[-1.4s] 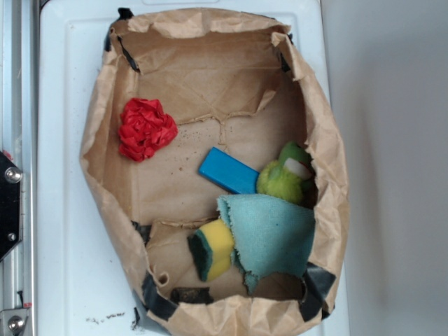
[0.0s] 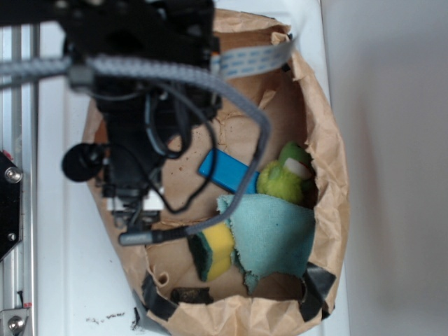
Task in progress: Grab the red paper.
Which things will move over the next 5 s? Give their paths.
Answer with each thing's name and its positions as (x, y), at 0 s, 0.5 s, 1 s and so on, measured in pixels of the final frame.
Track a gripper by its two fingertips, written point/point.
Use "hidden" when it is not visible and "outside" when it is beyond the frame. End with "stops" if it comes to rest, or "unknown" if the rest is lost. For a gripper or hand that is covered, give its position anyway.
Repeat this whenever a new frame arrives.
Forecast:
robot's right gripper: (177, 72)/(180, 159) (200, 72)/(200, 155) (200, 72)/(200, 155) (197, 76)/(196, 150) (220, 63)/(223, 132) (228, 54)/(232, 125) (196, 72)/(196, 139) (181, 84)/(180, 149) (147, 101)/(147, 166) (142, 106)/(146, 169) (143, 102)/(154, 165)

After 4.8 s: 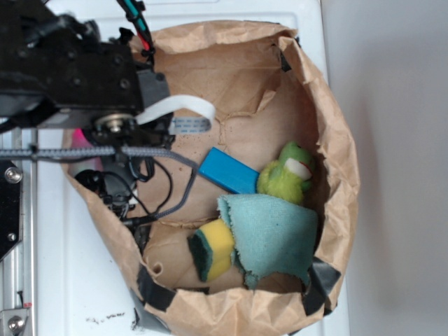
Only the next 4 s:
crumpled red paper: hidden (143, 133) (142, 132) (147, 134) (147, 137) (138, 144) (132, 151) (131, 157) (134, 158)
robot's right gripper: (142, 104)/(151, 168) (145, 99)/(157, 163) (163, 97)/(177, 159) (190, 92)/(207, 149) (190, 105)/(202, 147) (181, 109)/(193, 148) (186, 114)/(201, 157) (191, 115)/(207, 162) (213, 127)/(232, 176)

